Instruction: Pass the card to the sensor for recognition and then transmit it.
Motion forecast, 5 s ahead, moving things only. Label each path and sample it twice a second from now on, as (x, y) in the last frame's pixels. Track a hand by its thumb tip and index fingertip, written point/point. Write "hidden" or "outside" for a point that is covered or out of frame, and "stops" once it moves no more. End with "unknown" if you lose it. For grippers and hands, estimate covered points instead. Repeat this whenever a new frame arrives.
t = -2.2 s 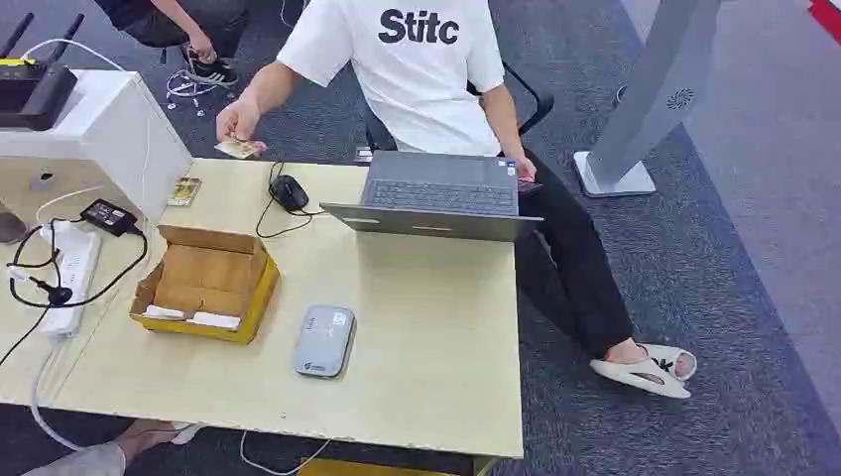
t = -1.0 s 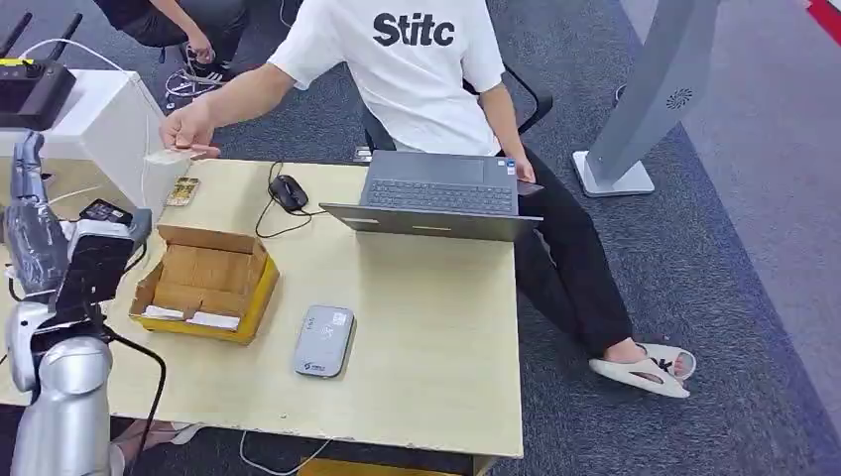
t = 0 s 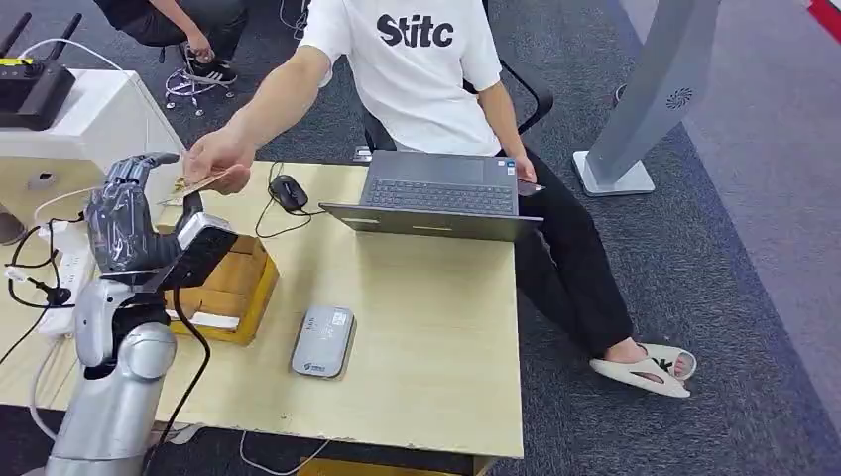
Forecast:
gold printed card: (197, 185) (215, 205) (274, 255) (289, 298) (289, 322) (277, 318) (227, 275) (165, 220) (183, 209) (226, 200) (251, 197)
robot hand: (192, 195)/(177, 158) (206, 209)/(207, 194) (266, 257)/(268, 241) (284, 301)/(288, 286) (285, 325)/(289, 310) (272, 319)/(276, 305) (221, 276)/(223, 262) (158, 225)/(158, 209) (158, 241)/(152, 204) (169, 273)/(154, 204) (143, 321)/(129, 231)
human hand on the left: (192, 179)/(192, 185) (231, 172)/(223, 182) (315, 158)/(311, 173) (353, 161)/(347, 175) (356, 160)/(351, 175) (337, 160)/(331, 173) (277, 163)/(269, 172) (190, 183)/(174, 190) (185, 192)/(169, 200) (217, 190)/(206, 199) (235, 191)/(227, 198)

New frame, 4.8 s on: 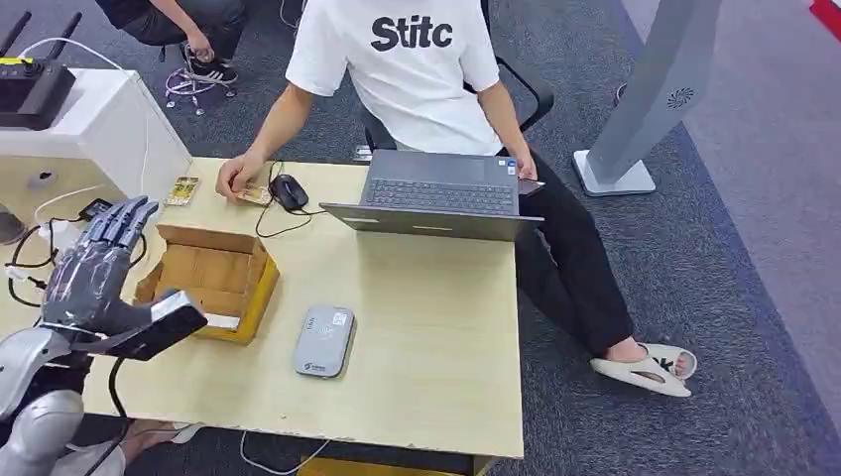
robot hand: (175, 293)/(155, 204) (95, 362)/(89, 272) (83, 362)/(70, 277) (103, 351)/(90, 270) (124, 341)/(110, 263) (150, 337)/(136, 266) (171, 341)/(158, 277) (171, 341)/(160, 278) (169, 340)/(166, 291) (153, 319)/(158, 291) (118, 271)/(121, 245)
human hand on the left: (236, 189)/(229, 199) (233, 193)/(223, 197) (225, 197)/(209, 201) (224, 212)/(201, 218) (223, 228)/(193, 236) (223, 236)/(189, 245) (224, 235)/(192, 244) (225, 234)/(194, 243) (225, 233)/(196, 243) (209, 226)/(180, 237) (168, 209)/(142, 222)

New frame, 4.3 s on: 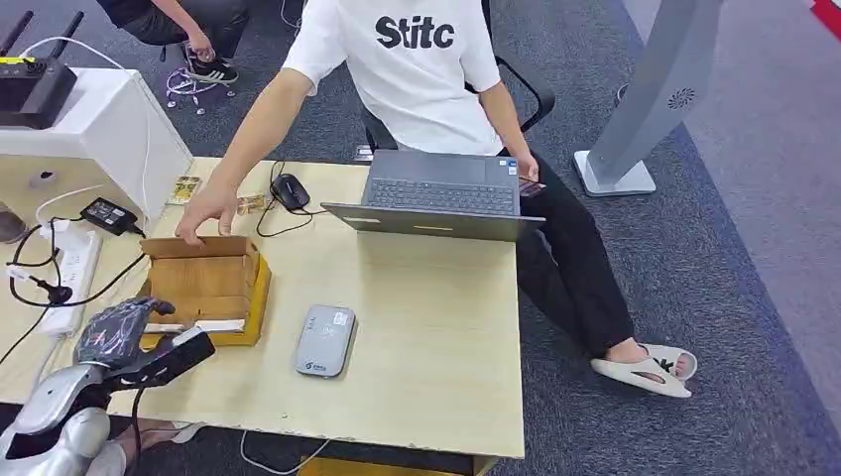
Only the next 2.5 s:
gold printed card: hidden hidden hidden (85, 194) (162, 192) (208, 191)
robot hand: (167, 338)/(173, 309) (132, 290)/(136, 263) (97, 242)/(98, 218) (74, 209)/(70, 180) (103, 236)/(75, 172) (121, 252)/(79, 167)
human hand on the left: (225, 233)/(196, 243) (184, 216)/(157, 228) (144, 199)/(119, 213) (122, 184)/(100, 199) (175, 176)/(163, 185) (206, 171)/(200, 178)

